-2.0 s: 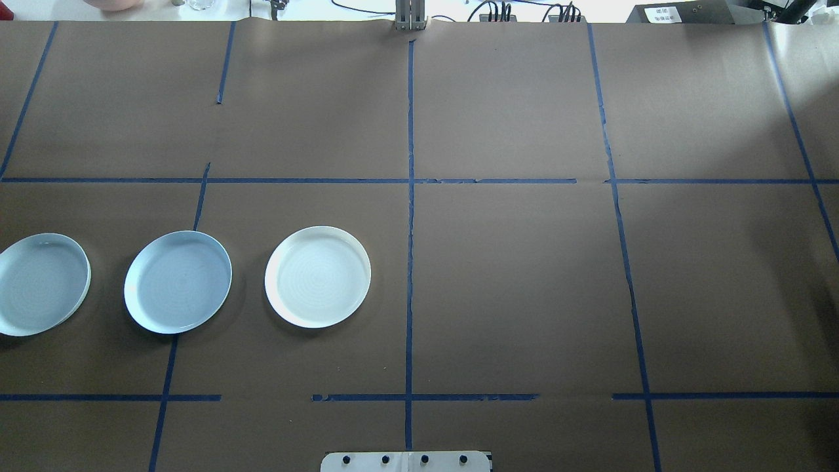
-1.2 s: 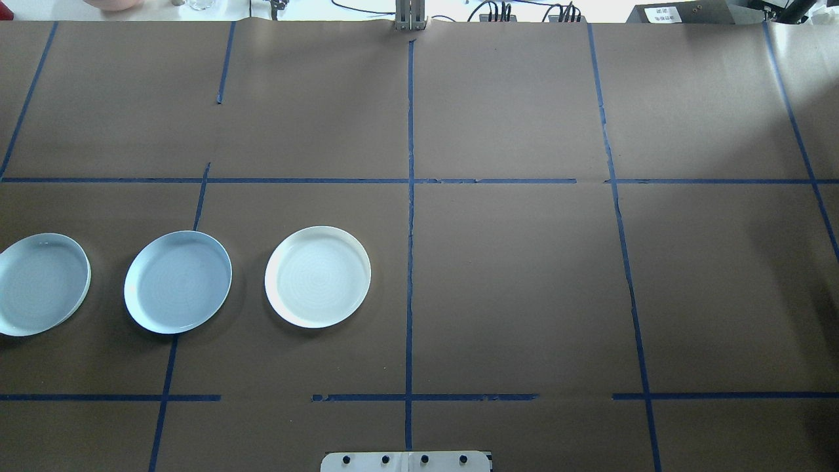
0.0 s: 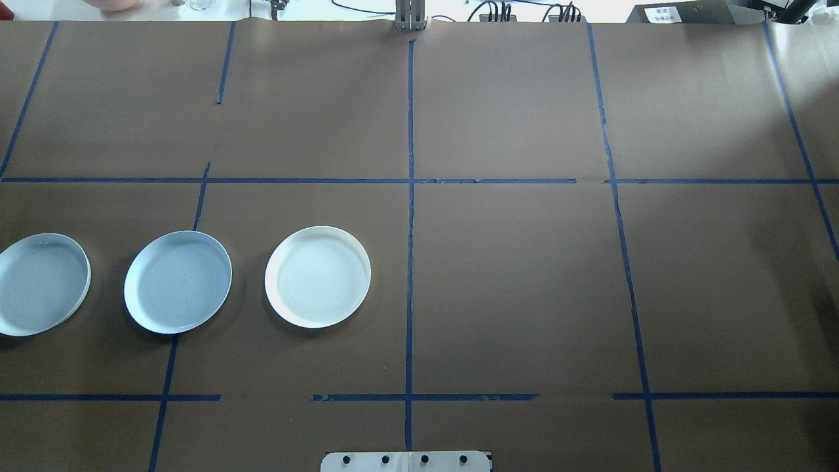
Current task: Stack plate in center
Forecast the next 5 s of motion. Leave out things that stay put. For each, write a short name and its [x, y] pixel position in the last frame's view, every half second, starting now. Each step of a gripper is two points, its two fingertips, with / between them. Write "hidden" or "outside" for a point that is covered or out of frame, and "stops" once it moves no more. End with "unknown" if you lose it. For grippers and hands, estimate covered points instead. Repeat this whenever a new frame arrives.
pale blue plate: [39, 285] [39, 285] [39, 285] [39, 285] [37, 284] [41, 282] [47, 281] [46, 283] [33, 273] [37, 241] [99, 230]
black robot gripper: outside [10, 260]/[0, 281] [16, 270]/[0, 291] [23, 277]/[0, 295] [21, 279]/[0, 293] [15, 282]/[0, 291] [8, 284]/[0, 291] [4, 286]/[0, 292] outside outside [48, 245]/[42, 251]

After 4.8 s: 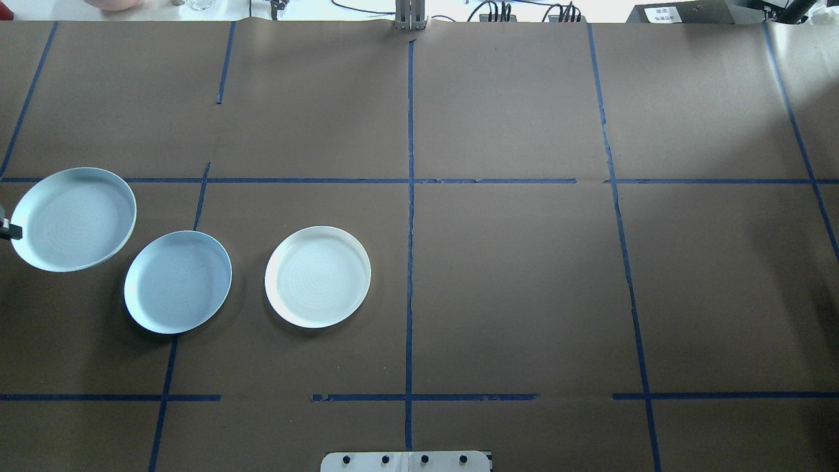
pale blue plate: [73, 219] [142, 249] [158, 263] [176, 282] stops
white plate: [317, 277] [317, 277] [317, 277] [317, 277] [317, 277] [317, 277] [317, 277] [317, 277] [319, 276] [323, 271] [277, 261]
black robot gripper: [21, 232]/[14, 239] [93, 266]/[87, 271] [109, 278]/[100, 285] [125, 278]/[89, 299] [158, 273]/[110, 302] [229, 259]/[178, 285] [284, 259]/[234, 281] [294, 278]/[255, 295] [286, 286]/[267, 296] [280, 284]/[272, 290] [226, 273]/[219, 278]

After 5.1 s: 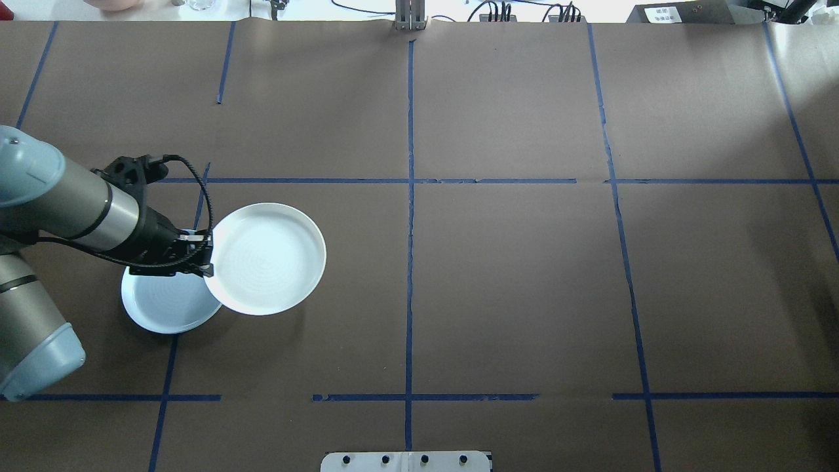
white plate: [265, 258] [179, 264] [149, 273] [171, 279] stops
black robot gripper: [212, 270]/[206, 275] [127, 271]/[121, 277] [97, 278]/[90, 283] [104, 269]/[67, 279] [89, 248]/[36, 260] outside outside outside outside outside outside

